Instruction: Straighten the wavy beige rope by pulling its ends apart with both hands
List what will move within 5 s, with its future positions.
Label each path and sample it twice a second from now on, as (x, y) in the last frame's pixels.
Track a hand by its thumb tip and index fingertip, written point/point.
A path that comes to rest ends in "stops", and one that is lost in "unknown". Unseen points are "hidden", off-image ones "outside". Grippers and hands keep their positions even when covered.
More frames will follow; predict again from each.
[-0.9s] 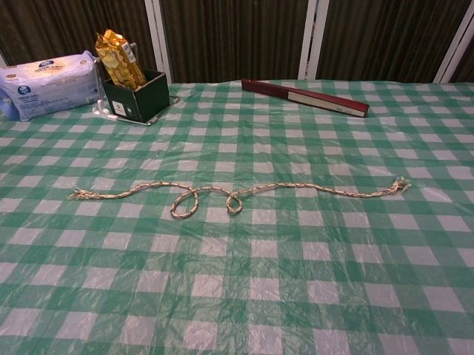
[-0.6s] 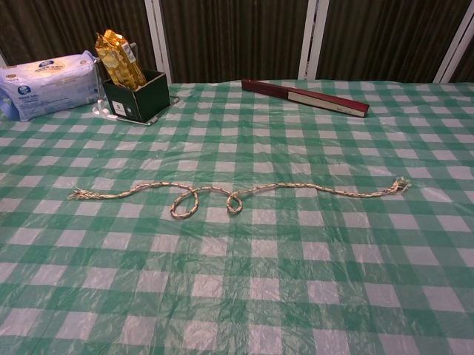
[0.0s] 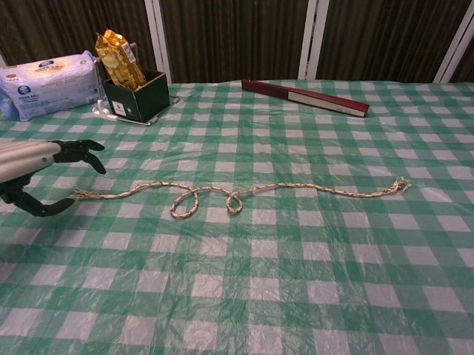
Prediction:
left robot hand: (73, 200)/(104, 172) (96, 195)/(113, 182) (91, 197)/(103, 188) (89, 202)/(99, 194) (86, 197)/(89, 194) (85, 193)/(88, 190) (81, 192)/(84, 189) (81, 193)/(84, 189) (81, 194)/(84, 190) (79, 191)/(81, 187) (72, 180)/(74, 177)
right robot hand: outside outside outside outside outside (473, 159)/(455, 131) (409, 175)/(397, 158) (399, 189)/(390, 175) (392, 191)/(390, 187) (396, 192)/(395, 189) (402, 183)/(401, 178)

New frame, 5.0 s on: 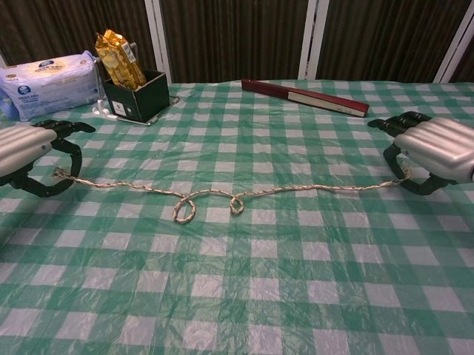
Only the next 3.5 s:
beige braided rope: (233, 193) (244, 189) (258, 177) (264, 173) (265, 186) stops
left robot hand: (72, 180)/(74, 177) (42, 165)/(44, 161) (33, 164)/(35, 161) (38, 173)/(41, 169) (44, 185)/(47, 181) (47, 191)/(55, 183) (37, 186)/(62, 137) outside
right robot hand: (402, 183)/(401, 178) (460, 155)/(461, 150) outside outside outside outside outside outside

